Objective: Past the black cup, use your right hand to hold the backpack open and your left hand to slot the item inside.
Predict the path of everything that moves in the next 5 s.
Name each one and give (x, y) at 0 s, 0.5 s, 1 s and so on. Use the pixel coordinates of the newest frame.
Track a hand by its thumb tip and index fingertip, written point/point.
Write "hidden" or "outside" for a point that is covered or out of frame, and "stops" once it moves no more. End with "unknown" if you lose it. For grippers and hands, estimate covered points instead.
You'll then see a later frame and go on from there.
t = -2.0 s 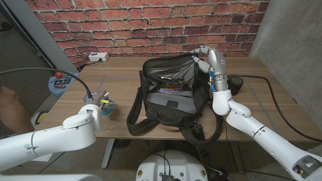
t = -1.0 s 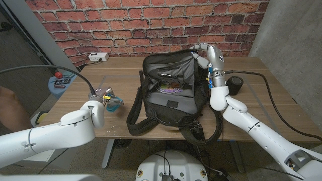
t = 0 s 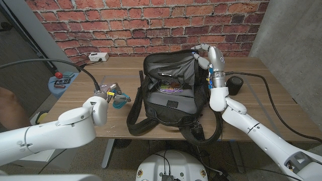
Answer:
teal case: (120, 101) (123, 98) (129, 96) (136, 93) (142, 93) (147, 92) (153, 91) (159, 92) (162, 94) (165, 95) (166, 95)
left robot hand: (129, 100)/(121, 94) (132, 97)/(125, 91) (138, 94)/(131, 88) (144, 92)/(137, 86) (149, 92)/(143, 85) (154, 90)/(149, 83) (160, 90)/(155, 83) (165, 91)/(160, 84) (169, 92)/(164, 85) (171, 93)/(166, 86) (173, 94)/(168, 86)
right robot hand: (193, 53)/(191, 48) (193, 53)/(191, 49) (194, 53)/(193, 48) (195, 52)/(194, 47) (197, 52)/(195, 48) (198, 52)/(196, 48) (199, 53)/(197, 49) stops

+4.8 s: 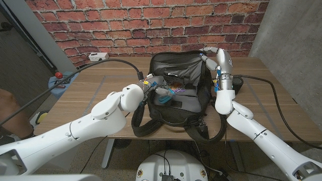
teal case: (166, 96) (166, 95) (168, 93) (171, 93) (173, 93) (173, 92) (175, 92) (178, 94) (181, 98) stops
left robot hand: (173, 94)/(168, 86) (173, 93)/(168, 85) (174, 92)/(170, 84) (178, 91)/(174, 84) (179, 91)/(175, 84) (179, 90)/(175, 83) (181, 90)/(177, 83) (182, 90)/(179, 83) (183, 91)/(180, 84) stops

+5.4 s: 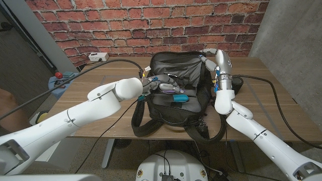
left robot hand: (184, 91)/(180, 85) (183, 90)/(179, 85) (184, 89)/(179, 84) (182, 87)/(179, 84) (181, 85)/(181, 85) (178, 82)/(180, 85) (172, 80)/(176, 84) (165, 79)/(171, 84) (160, 79)/(166, 85) (155, 79)/(162, 86) (148, 80)/(157, 88)
right robot hand: (199, 56)/(199, 51) (199, 56)/(199, 51) (198, 56)/(198, 51) (199, 56)/(198, 51) (199, 57)/(199, 52) (200, 58)/(200, 53) (202, 58)/(202, 53) (202, 59)/(202, 54) (200, 61)/(201, 55) (199, 64)/(199, 57) (198, 68)/(198, 61)

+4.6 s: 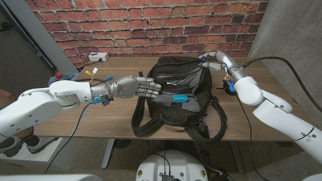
left robot hand: (153, 79)/(161, 86) (147, 80)/(156, 88) (142, 78)/(152, 86) (141, 78)/(151, 86) (140, 77)/(150, 85) (138, 75)/(149, 84) (135, 73)/(146, 80) (131, 70)/(143, 77) (130, 68)/(142, 73) (131, 65)/(142, 70) (133, 63)/(143, 68)
right robot hand: (199, 64)/(199, 57) (198, 69)/(198, 62) (198, 75)/(196, 68) (201, 78)/(198, 72) (203, 81)/(199, 76) (204, 82)/(200, 77) (204, 78)/(200, 74) (204, 75)/(200, 70) (204, 70)/(201, 66) (204, 65)/(201, 61) (206, 61)/(204, 57)

